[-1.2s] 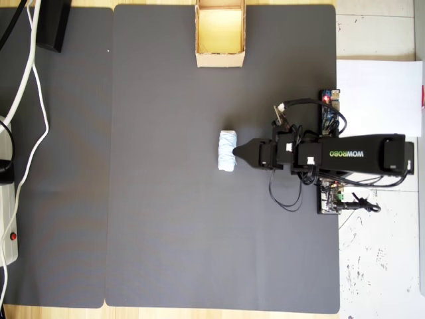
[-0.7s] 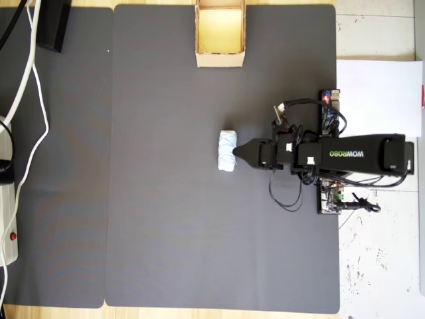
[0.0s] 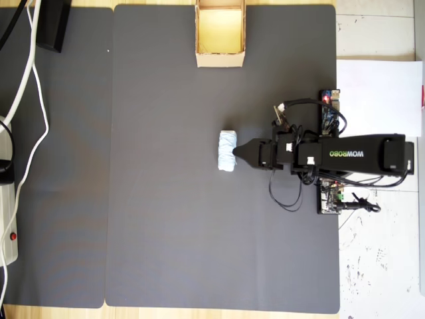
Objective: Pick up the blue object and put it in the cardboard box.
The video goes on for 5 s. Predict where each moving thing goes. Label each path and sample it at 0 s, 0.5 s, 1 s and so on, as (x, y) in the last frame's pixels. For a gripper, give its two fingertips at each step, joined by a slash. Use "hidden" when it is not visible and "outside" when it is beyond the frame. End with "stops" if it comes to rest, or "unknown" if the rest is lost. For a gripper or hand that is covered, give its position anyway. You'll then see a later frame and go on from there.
light blue spool of string: (227, 151) (227, 151) (227, 151) (227, 151) (227, 151) (227, 151) (226, 150) (224, 150) (221, 150) (219, 150) (230, 138)
black robot gripper: (233, 152)/(236, 152) (233, 152)/(236, 152) (233, 152)/(236, 152) (231, 150)/(238, 152) (229, 148)/(240, 151) (226, 146)/(241, 151) (221, 146)/(239, 151) (215, 147)/(234, 150) (211, 147)/(230, 150) (209, 148)/(226, 150) (220, 135)/(235, 141)

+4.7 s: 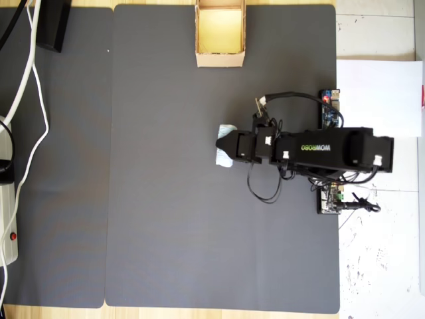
light blue spool of string: (226, 146) (233, 132) (238, 113) (237, 84) (231, 50) (223, 28) (214, 39) stops
black robot gripper: (216, 143)/(232, 148) (224, 128)/(237, 135) (230, 107)/(241, 118) (230, 74)/(239, 89) (225, 35)/(232, 54) (221, 5)/(226, 29) (216, 23)/(221, 50) (208, 94)/(216, 111) (221, 126)/(226, 135) (232, 157)/(236, 157) (232, 156)/(236, 157)

